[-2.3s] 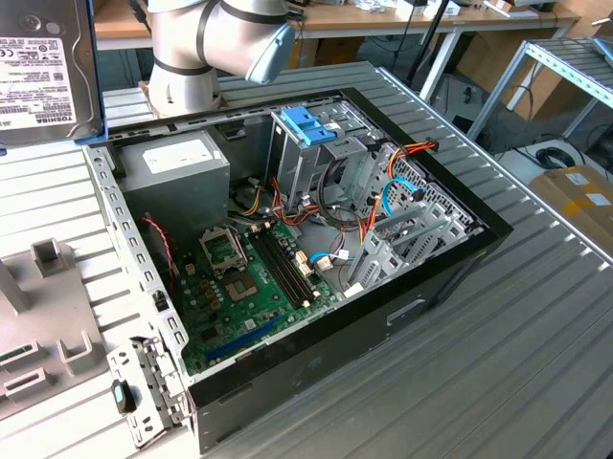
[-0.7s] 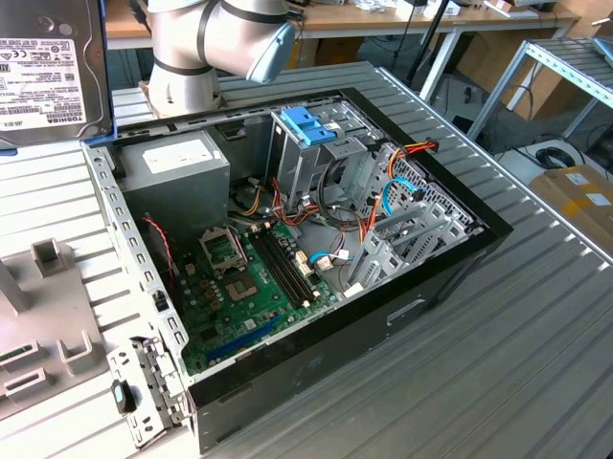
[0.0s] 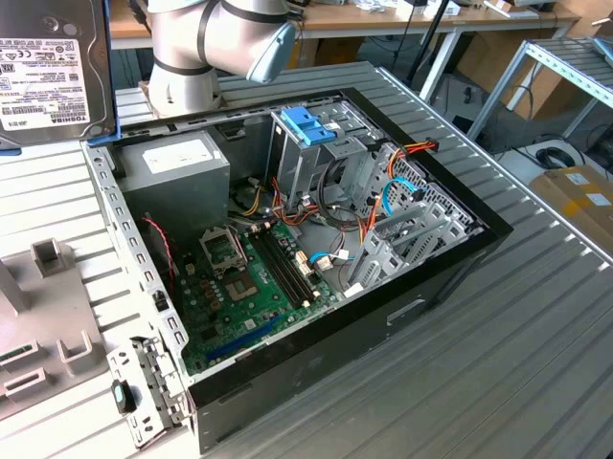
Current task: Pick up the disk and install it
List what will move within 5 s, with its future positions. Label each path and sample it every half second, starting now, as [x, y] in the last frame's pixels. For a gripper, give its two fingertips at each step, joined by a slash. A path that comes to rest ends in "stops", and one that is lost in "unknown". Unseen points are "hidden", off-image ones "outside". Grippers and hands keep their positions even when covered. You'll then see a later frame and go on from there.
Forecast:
hard disk in blue caddy: [33, 50] [36, 50] [38, 50] [41, 50] [44, 50] [49, 50] [52, 51] [55, 53] [56, 55] [58, 58] [60, 61]
black two-finger gripper: outside outside outside outside [1, 28]/[5, 16] [5, 29]/[10, 17] [8, 30]/[13, 18] [11, 33]/[15, 21] [12, 36]/[17, 24] [14, 39]/[19, 27] [16, 42]/[21, 30]

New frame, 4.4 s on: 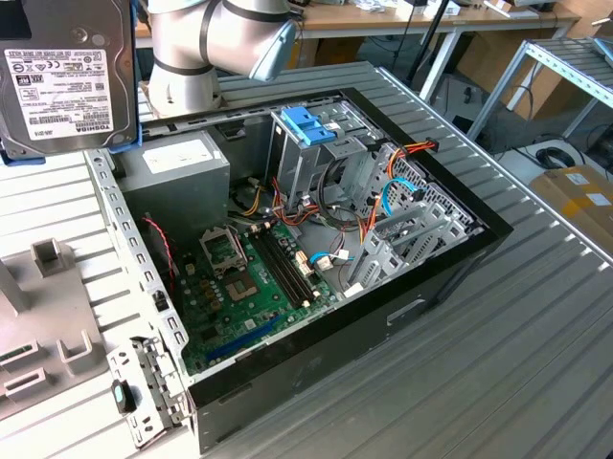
hard disk in blue caddy: [57, 57] [60, 60] [61, 62] [63, 64] [65, 66] [68, 67] [73, 69] [78, 70] [82, 72] [86, 73] [90, 73]
black two-finger gripper: [13, 38]/[18, 26] [15, 42]/[20, 29] [17, 44]/[22, 31] [19, 47]/[24, 33] [21, 49]/[26, 35] [24, 50]/[29, 37] [30, 52]/[35, 39] [36, 54]/[41, 40] [42, 55]/[46, 42] [47, 57]/[51, 43] [52, 58]/[56, 45]

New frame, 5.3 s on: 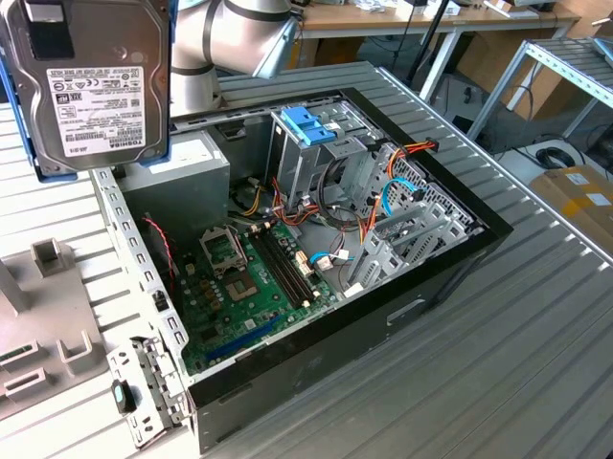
hard disk in blue caddy: [92, 75] [95, 75] [106, 81] [122, 89] [126, 91] [130, 93] [134, 96] [138, 99] [143, 101] [147, 103] [150, 106]
black two-finger gripper: [54, 59]/[57, 46] [58, 61]/[62, 47] [72, 67]/[74, 53] [91, 77]/[92, 62] [95, 79]/[96, 65] [100, 82]/[100, 67] [104, 85]/[104, 70] [109, 88]/[109, 73] [115, 91]/[114, 76] [119, 94]/[118, 79] [124, 98]/[123, 82]

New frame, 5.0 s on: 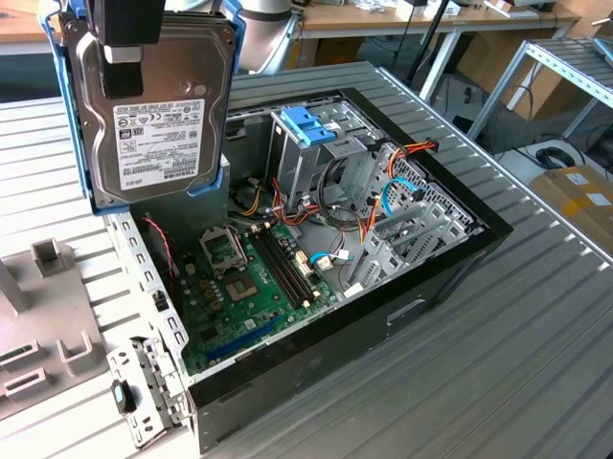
hard disk in blue caddy: [150, 106] [157, 108] [164, 110] [171, 112] [176, 113] [182, 114] [187, 116] [191, 117] [196, 118] [200, 120] [205, 122]
black two-finger gripper: [124, 98]/[123, 82] [131, 100]/[129, 84] [140, 101]/[138, 86] [150, 103]/[147, 88] [157, 105]/[153, 89] [163, 106]/[160, 91] [169, 107]/[165, 92] [174, 108]/[170, 93] [180, 111]/[175, 95] [186, 113]/[181, 97] [192, 115]/[186, 99]

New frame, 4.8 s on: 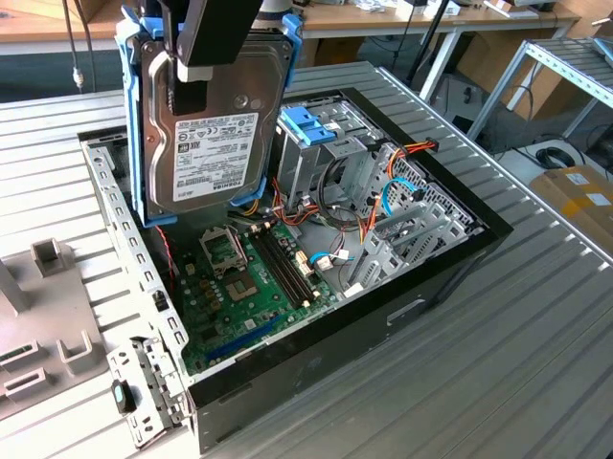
hard disk in blue caddy: [203, 121] [208, 123] [213, 125] [217, 127] [221, 129] [225, 131] [229, 133] [234, 135] [239, 138] [244, 140] [248, 142]
black two-finger gripper: [190, 114]/[184, 99] [196, 116]/[189, 100] [201, 117]/[194, 102] [206, 119]/[198, 104] [210, 121]/[203, 106] [215, 123]/[207, 108] [219, 125]/[212, 110] [225, 128]/[217, 112] [231, 130]/[222, 115] [236, 133]/[227, 117] [240, 135]/[231, 120]

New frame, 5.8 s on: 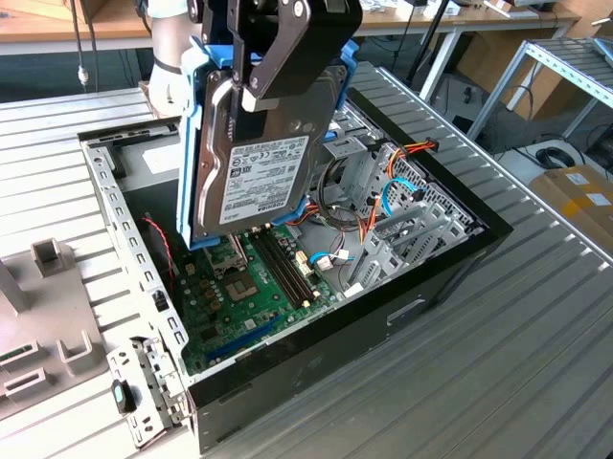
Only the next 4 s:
hard disk in blue caddy: [255, 146] [258, 148] [261, 150] [264, 152] [267, 154] [271, 156] [276, 159] [283, 160] [291, 160]
black two-finger gripper: [248, 140]/[239, 124] [251, 142]/[242, 127] [255, 144]/[245, 129] [258, 147]/[249, 131] [262, 149]/[252, 133] [265, 151]/[255, 135] [270, 154]/[260, 138] [278, 155]/[267, 140] [287, 155]/[276, 140]

